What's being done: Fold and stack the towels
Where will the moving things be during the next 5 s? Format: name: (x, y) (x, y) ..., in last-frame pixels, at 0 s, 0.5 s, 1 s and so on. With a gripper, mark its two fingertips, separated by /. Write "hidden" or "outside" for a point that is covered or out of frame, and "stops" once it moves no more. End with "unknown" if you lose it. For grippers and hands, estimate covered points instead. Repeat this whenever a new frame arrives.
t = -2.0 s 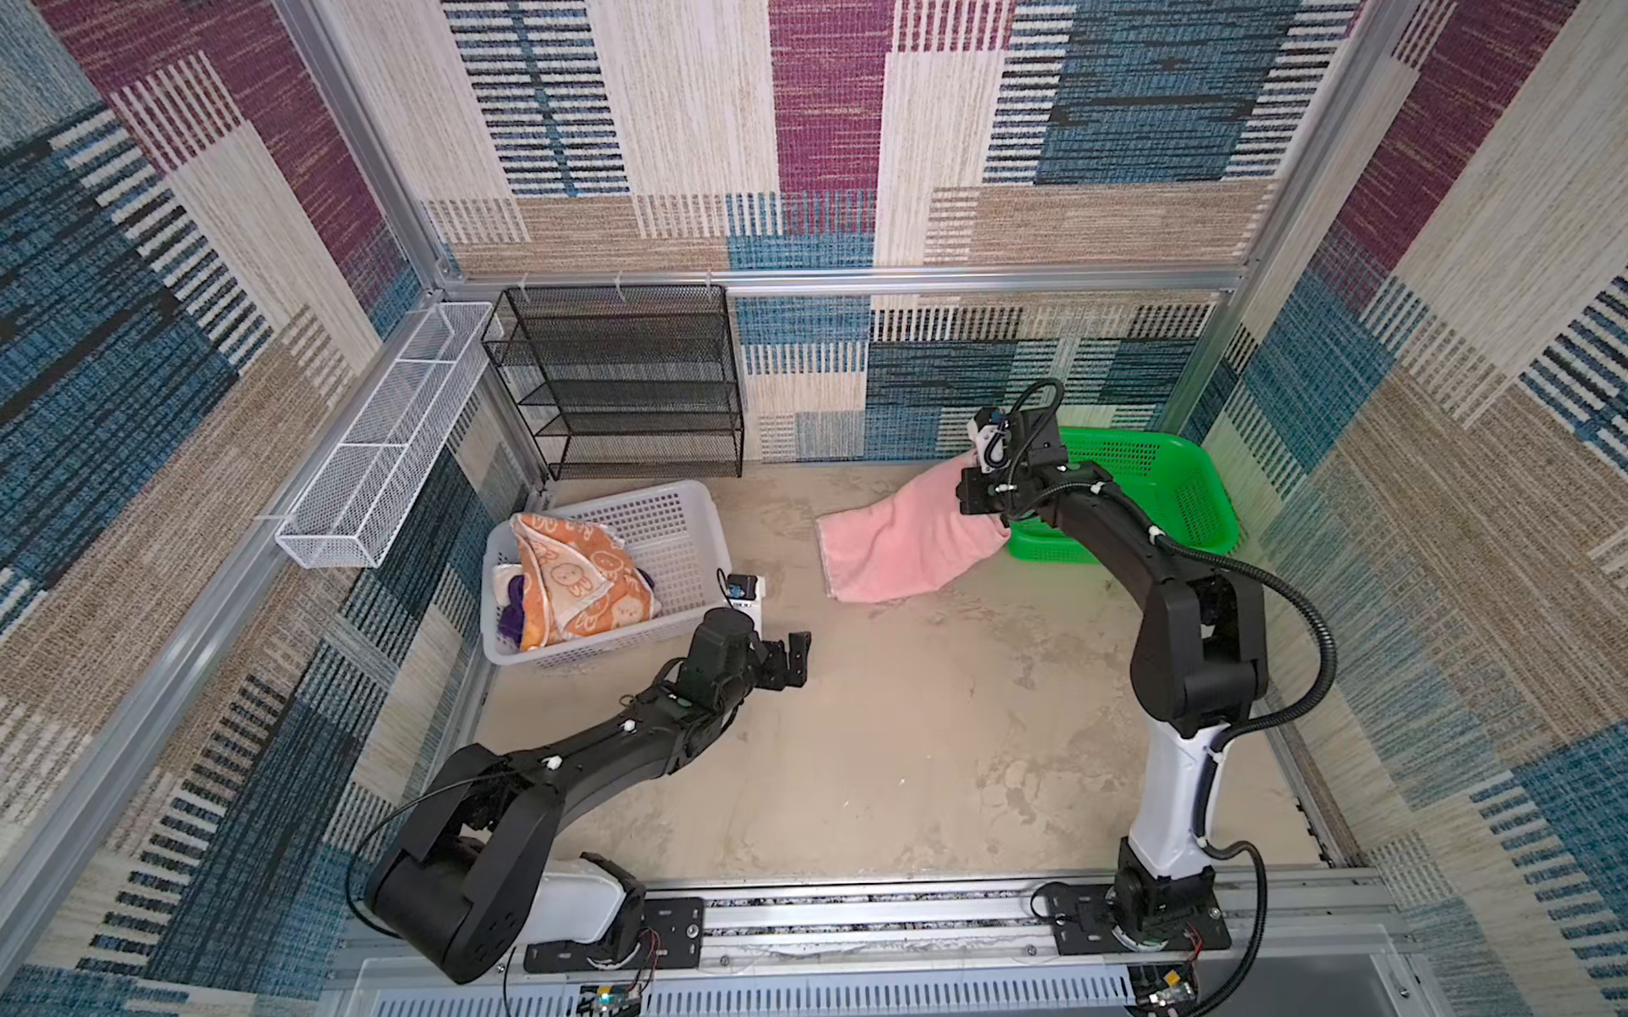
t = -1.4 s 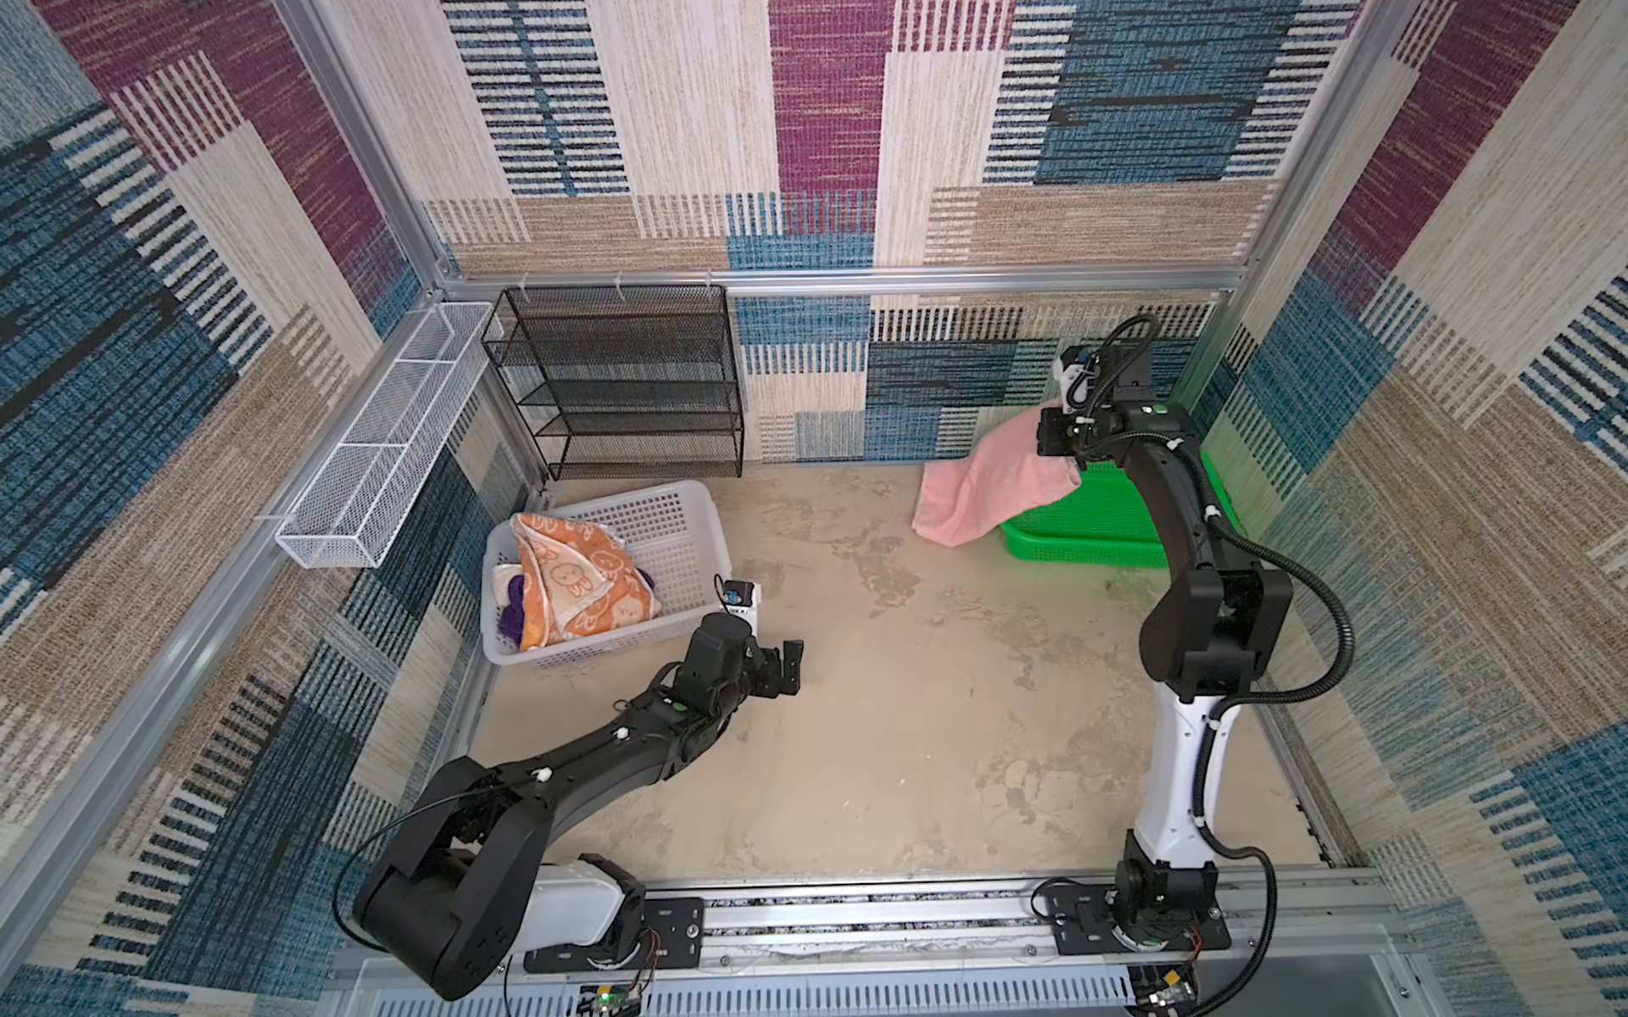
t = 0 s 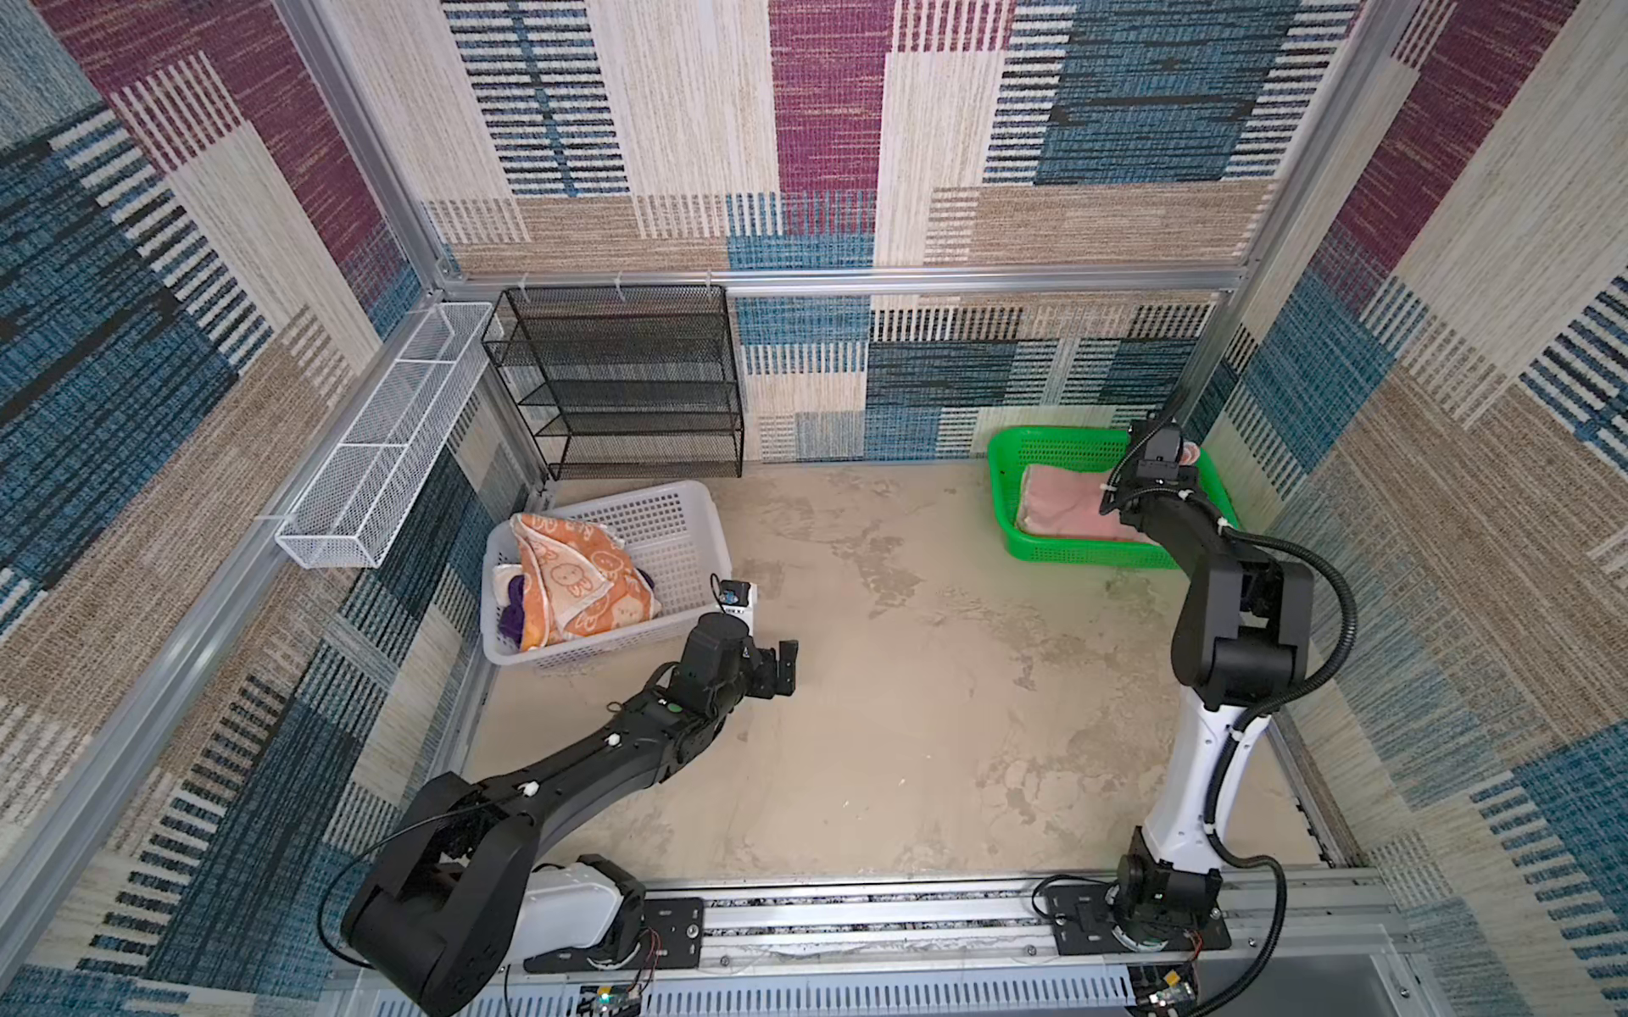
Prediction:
green plastic basket: (1112, 496) (1112, 496) (1110, 496) (1095, 496) (1071, 498) stops
robot's left gripper: (735, 639)/(796, 646) (735, 640)/(795, 648) (733, 643)/(794, 651) (722, 632)/(785, 641) (713, 642)/(777, 651) (698, 651)/(763, 658) (687, 642)/(755, 648) (615, 573)/(689, 561) (558, 602)/(614, 584) (555, 609)/(591, 594) (594, 589)/(597, 588)
robot's right gripper: (1171, 485)/(1185, 485) (1160, 474)/(1218, 474) (1042, 474)/(1103, 474) (980, 496)/(1036, 493) (1001, 482)/(1057, 485) (1074, 513)/(1134, 520) (1084, 510)/(1148, 518) (995, 506)/(1056, 506) (957, 548)/(1014, 545) (939, 572)/(993, 568) (935, 576)/(989, 572)

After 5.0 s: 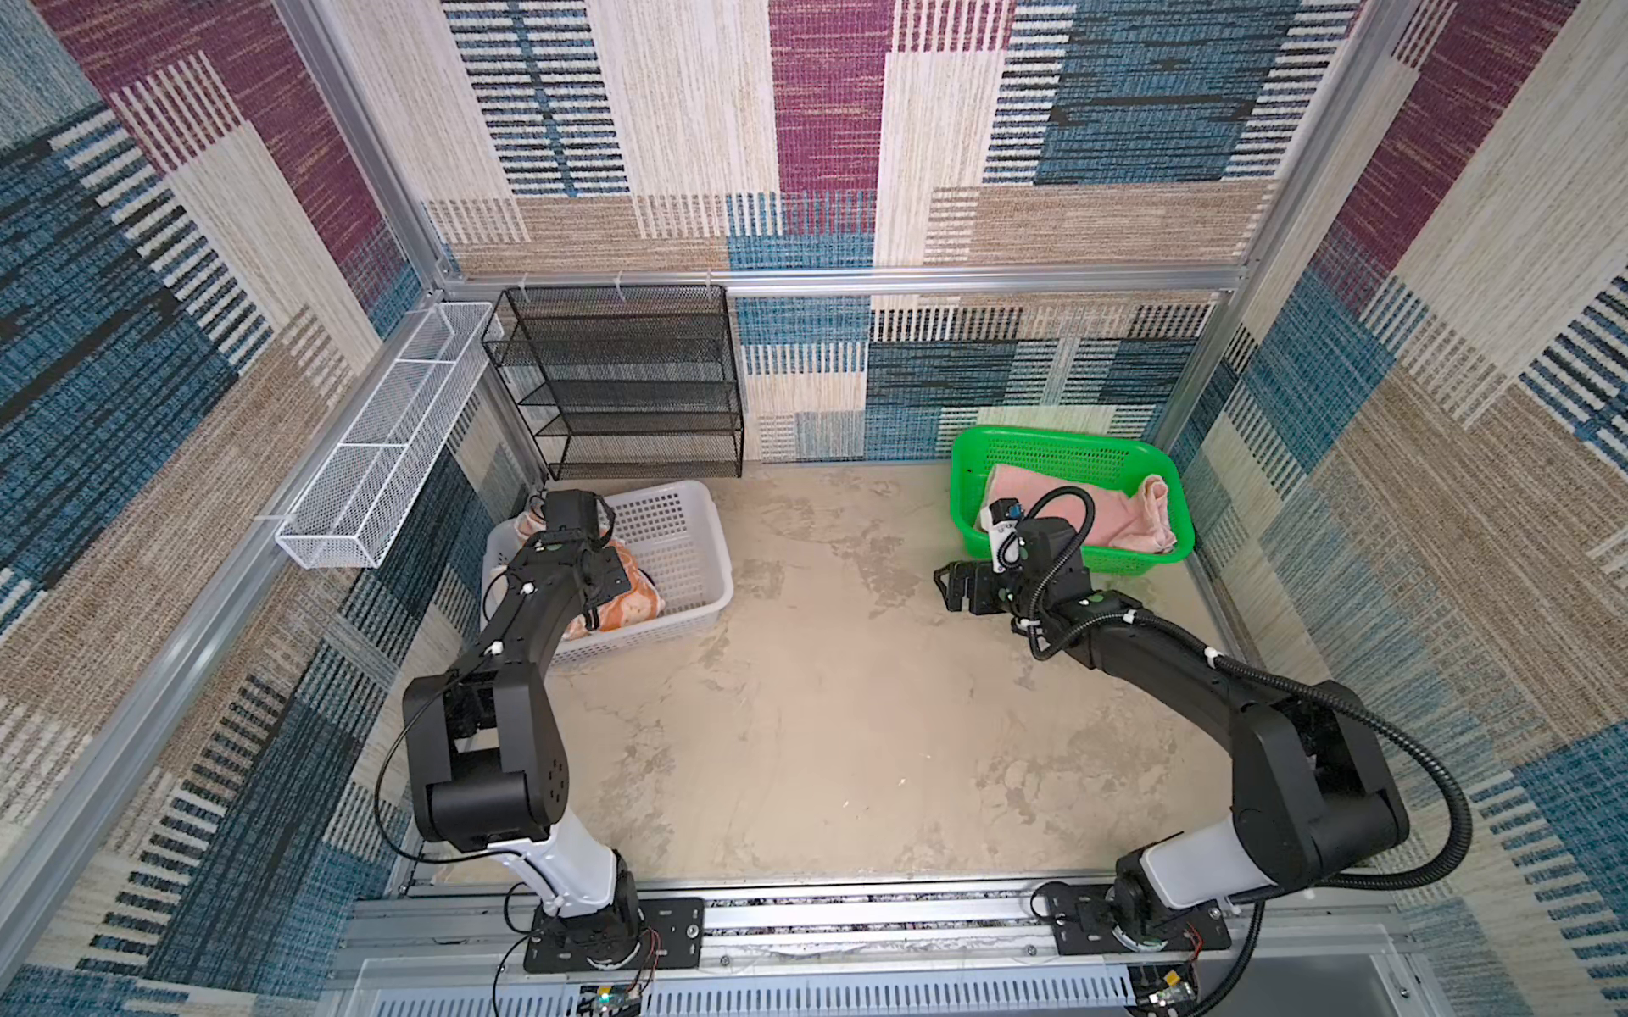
orange bunny-print towel: (593, 577) (669, 544) (824, 564) (867, 636) (864, 652) (858, 651) (857, 651) (857, 650) (857, 649) stops
robot's left gripper: (594, 589)/(597, 588) (656, 516)/(659, 515) (808, 540)/(810, 540) (854, 622)/(864, 623) (832, 625)/(883, 626) (798, 628)/(854, 631) (776, 657)/(819, 659) (786, 671)/(811, 672) (795, 675)/(797, 675) stops
robot's right gripper: (935, 576)/(989, 572) (936, 579)/(989, 575) (943, 568)/(1000, 564) (960, 589)/(1015, 584) (924, 615)/(970, 596) (899, 621)/(936, 582) (918, 669)/(954, 652) (913, 712)/(946, 697) (906, 726)/(934, 714) (903, 722)/(931, 709) (893, 716)/(905, 710)

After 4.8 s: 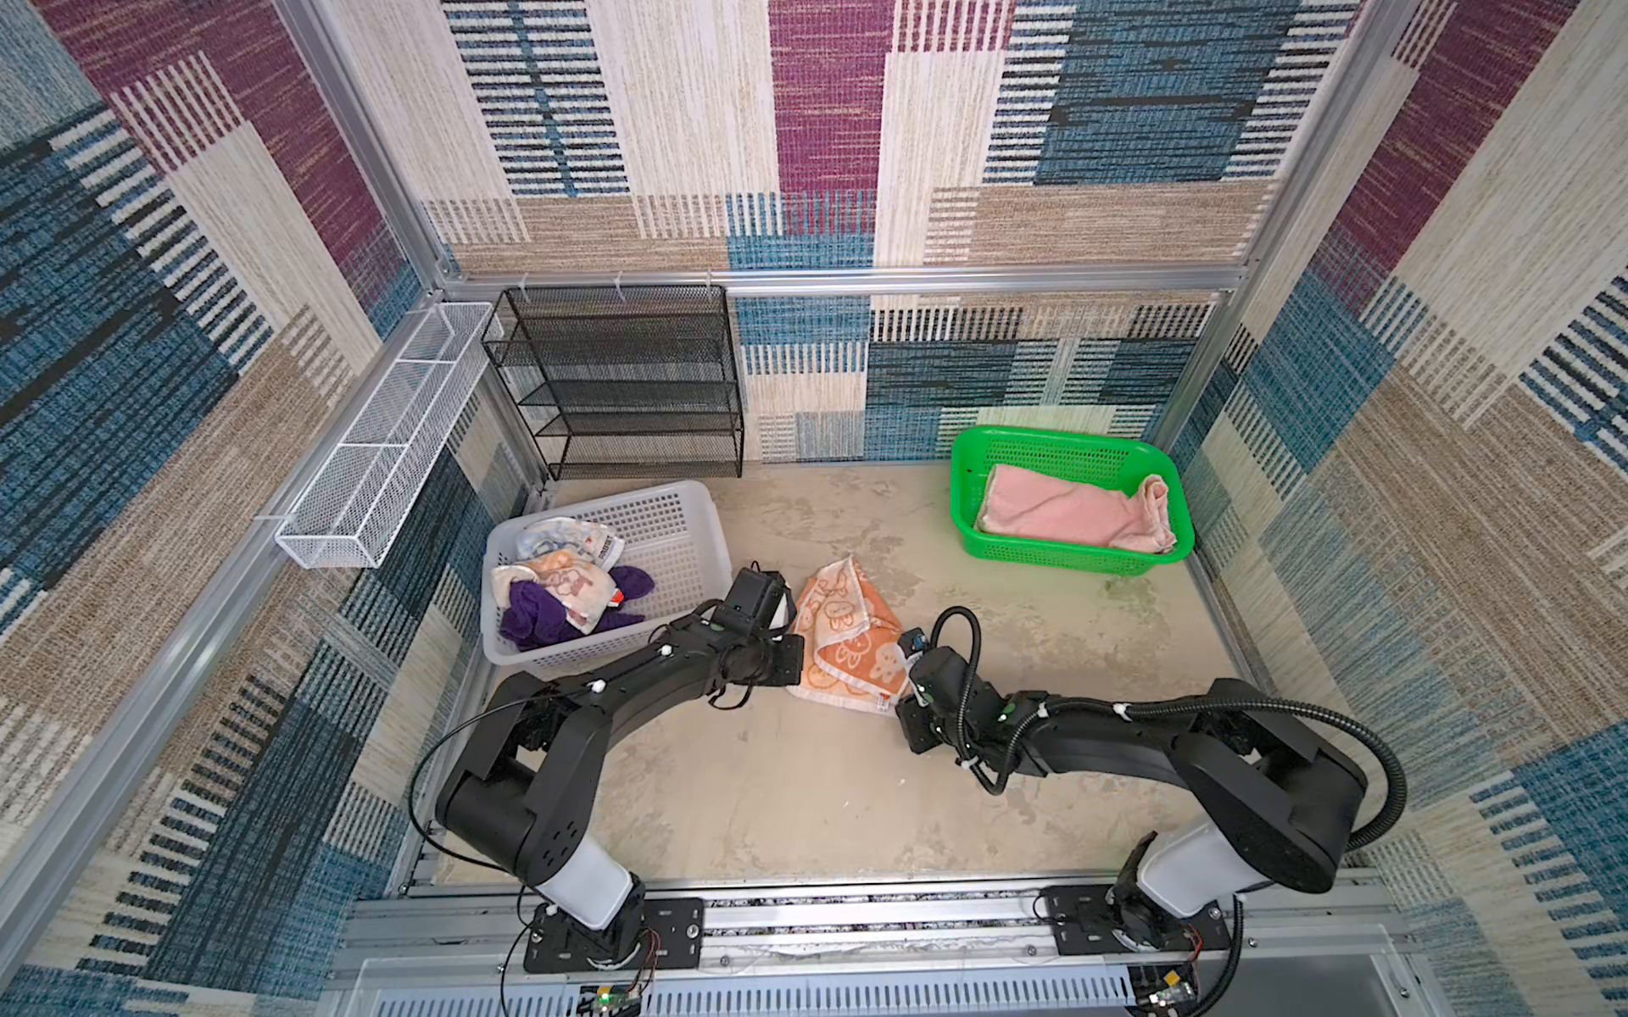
orange bunny-print towel: (850, 643) (842, 641) (855, 609) (869, 562) (870, 520) (869, 460) (868, 461) (865, 520) (857, 579) (853, 607) (855, 597)
robot's left gripper: (793, 666)/(795, 666) (793, 655)/(795, 656) (804, 567)/(806, 568) (794, 501)/(796, 501) (772, 432)/(774, 432) (781, 359)/(783, 359) (779, 362)/(781, 362) (785, 546)/(787, 546) (776, 651)/(778, 651) (757, 688)/(759, 687) (776, 631)/(778, 631)
robot's right gripper: (899, 715)/(917, 707) (892, 715)/(894, 714) (929, 613)/(931, 612) (971, 529)/(973, 528) (974, 442)/(977, 441) (963, 358)/(966, 357) (958, 361)/(961, 360) (944, 563)/(946, 562) (936, 672)/(938, 672) (925, 697)/(926, 696) (934, 640)/(937, 640)

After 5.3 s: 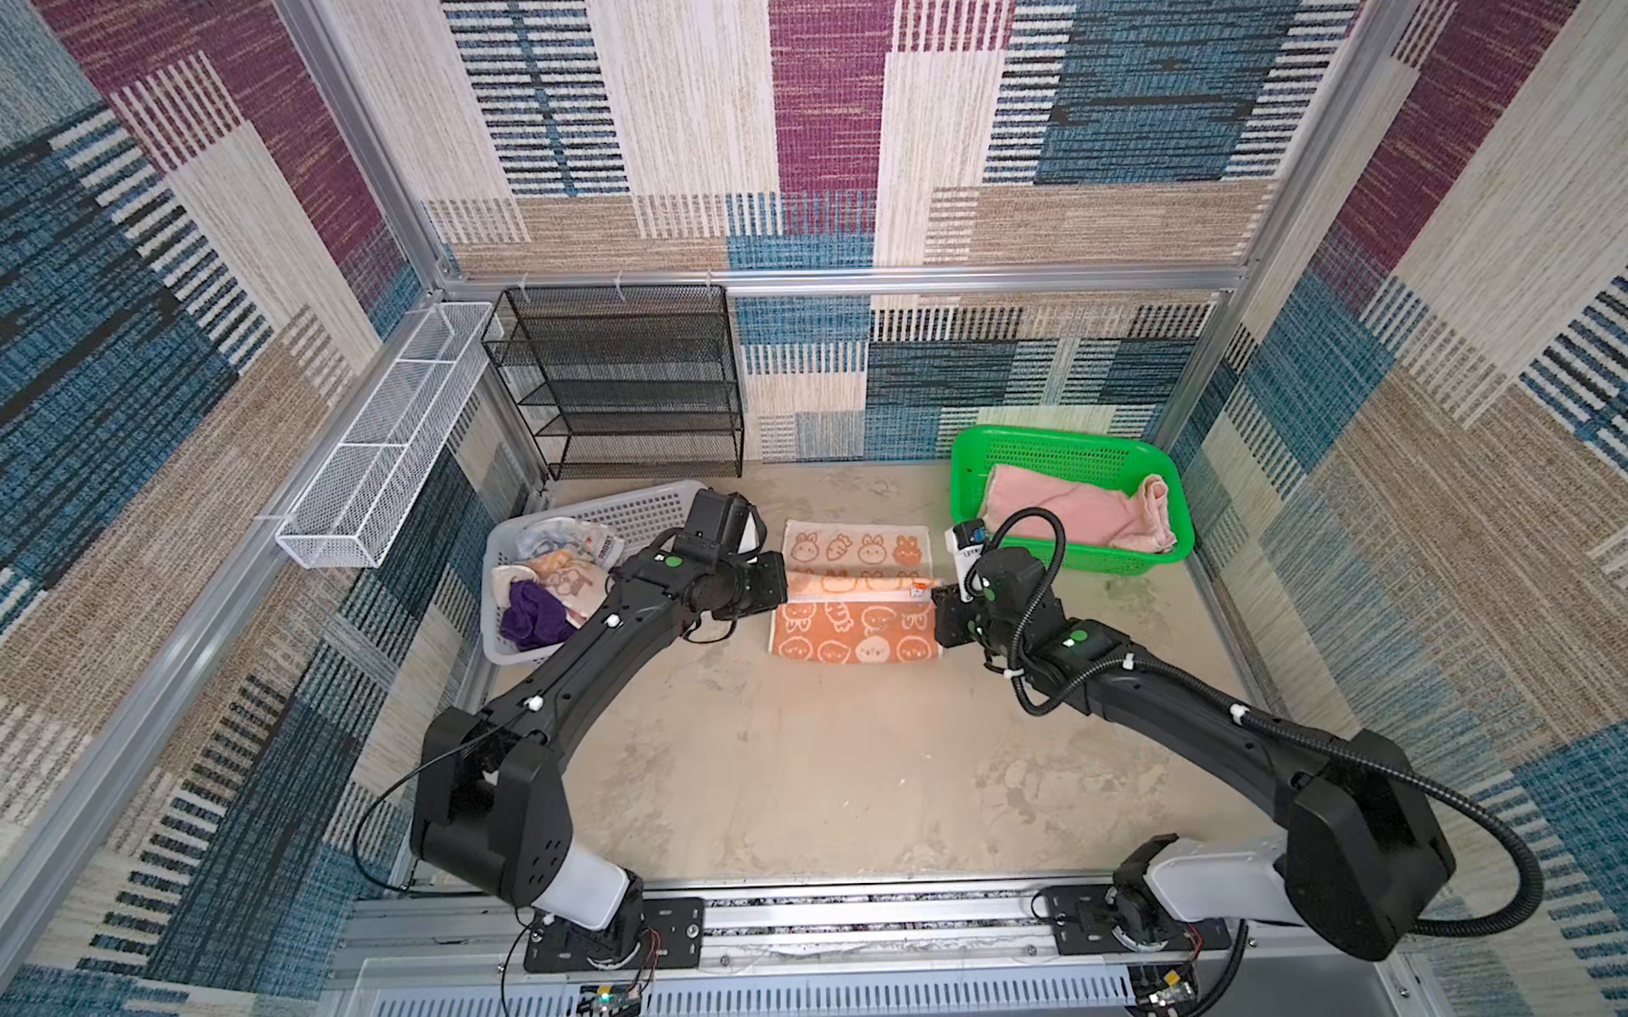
orange bunny-print towel: (855, 597) (857, 589) (858, 587) (861, 579) (869, 539) (872, 578) (872, 620) (875, 605) (867, 587) (870, 608) (876, 625)
robot's left gripper: (781, 590)/(783, 589) (789, 556)/(791, 556) (792, 559)/(794, 559) (792, 554)/(794, 553) (785, 511)/(787, 511) (768, 541)/(770, 541) (764, 528)/(766, 529) (772, 486)/(774, 485) (780, 486)/(782, 486) (796, 531)/(798, 531) (810, 608)/(812, 607)
robot's right gripper: (937, 594)/(939, 593) (933, 567)/(936, 567) (927, 560)/(929, 559) (933, 553)/(935, 552) (956, 508)/(958, 507) (981, 543)/(983, 541) (992, 523)/(994, 522) (956, 475)/(958, 474) (933, 483)/(935, 483) (942, 534)/(944, 533) (957, 608)/(959, 608)

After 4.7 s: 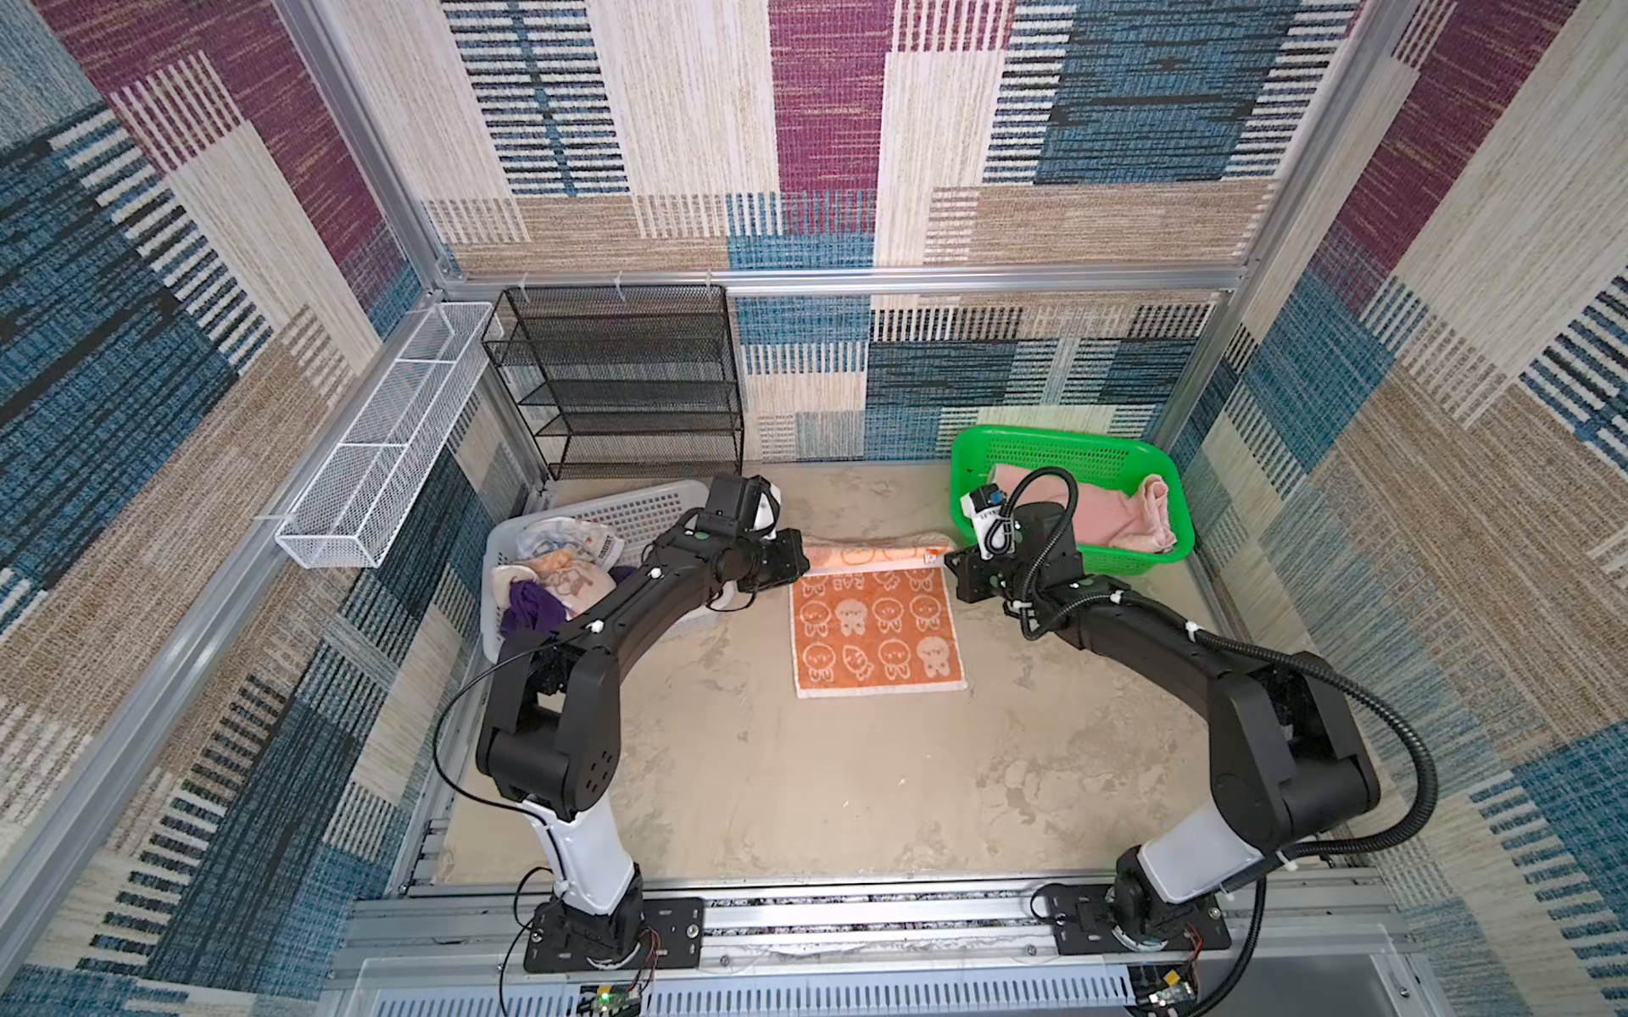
robot's left gripper: (804, 566)/(806, 566) (811, 631)/(813, 630) (810, 667)/(812, 666) (793, 681)/(811, 677) (774, 639)/(831, 629) (782, 571)/(832, 567) (801, 563)/(840, 561) (817, 569)/(835, 568) (829, 557)/(830, 557) (817, 536)/(818, 536) (817, 538)/(818, 538)
robot's right gripper: (950, 560)/(952, 559) (960, 638)/(962, 638) (961, 686)/(962, 686) (962, 708)/(971, 709) (971, 655)/(1012, 659) (972, 593)/(1002, 598) (962, 584)/(987, 588) (964, 588)/(976, 590) (971, 586)/(972, 586) (972, 572)/(973, 573) (967, 568)/(968, 569)

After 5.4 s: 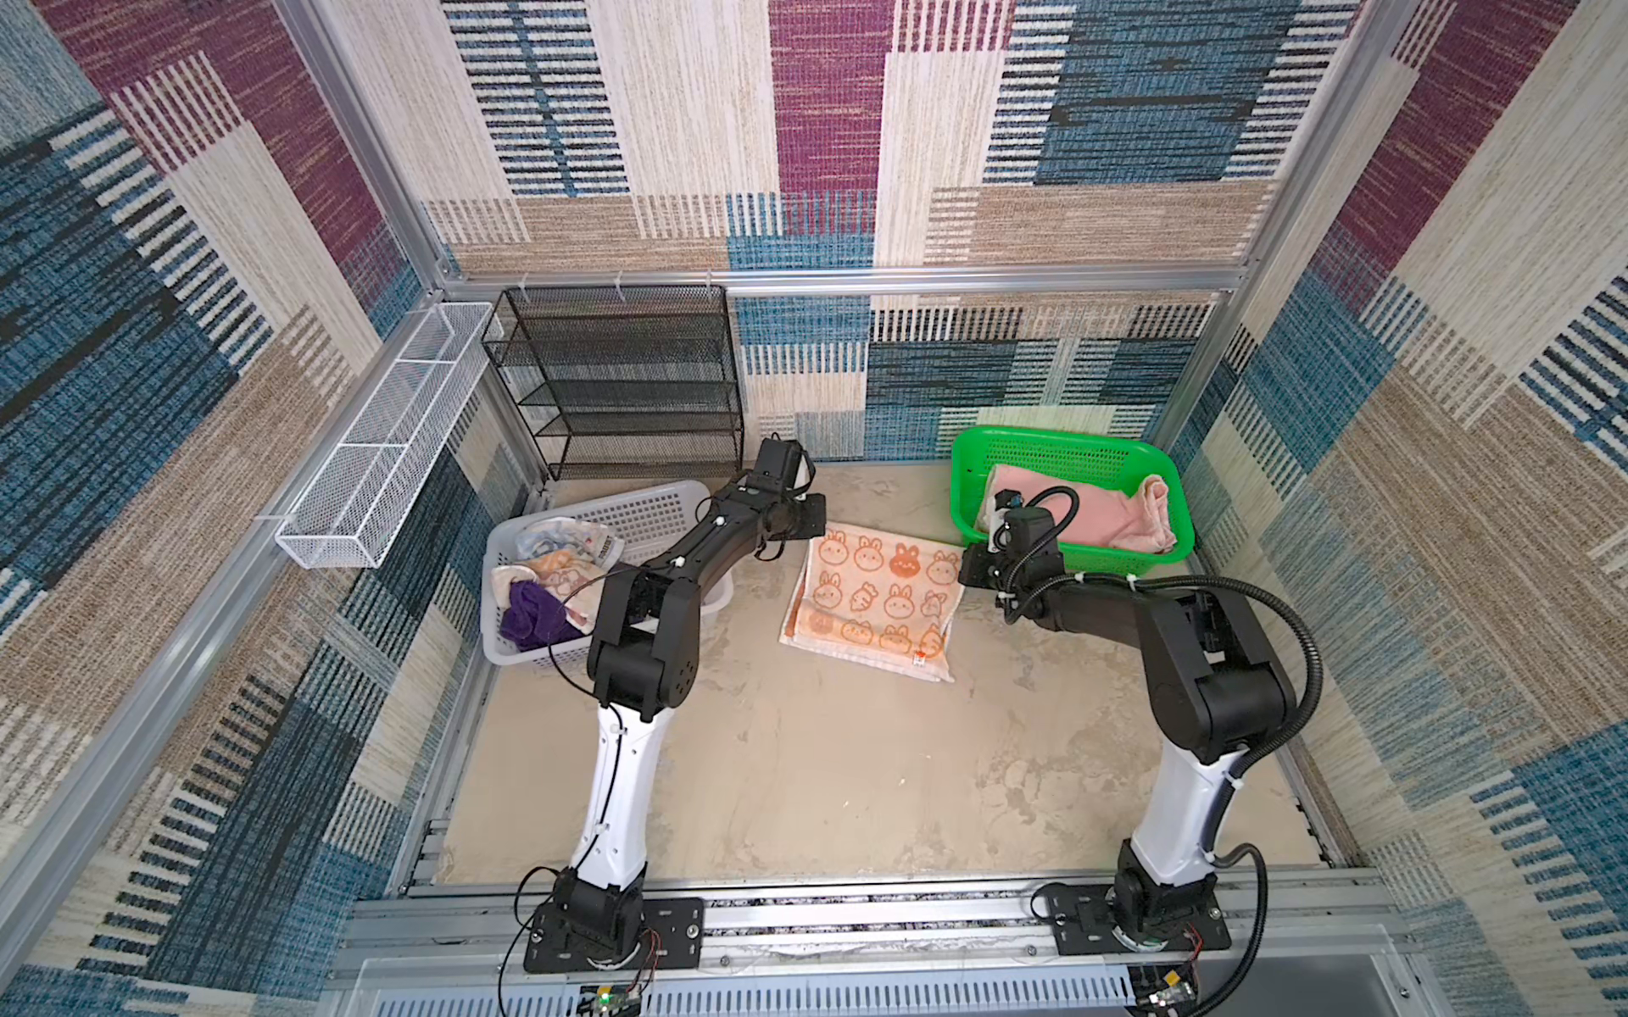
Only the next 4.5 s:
orange bunny-print towel: (875, 603) (872, 611) (870, 626) stops
robot's left gripper: (814, 521)/(816, 521) (803, 534)/(804, 534) (786, 585)/(787, 585) (777, 639)/(779, 639) (774, 609)/(800, 608) (810, 634)/(829, 635) (807, 657)/(823, 658) (807, 654)/(823, 654) (816, 616)/(837, 618) (815, 640)/(834, 641)
robot's right gripper: (967, 554)/(968, 554) (962, 566)/(963, 566) (945, 643)/(947, 643) (935, 691)/(942, 690) (942, 644)/(966, 644) (930, 630)/(946, 631) (941, 610)/(943, 610) (938, 597)/(973, 597) (921, 637)/(961, 637) (920, 660)/(951, 666)

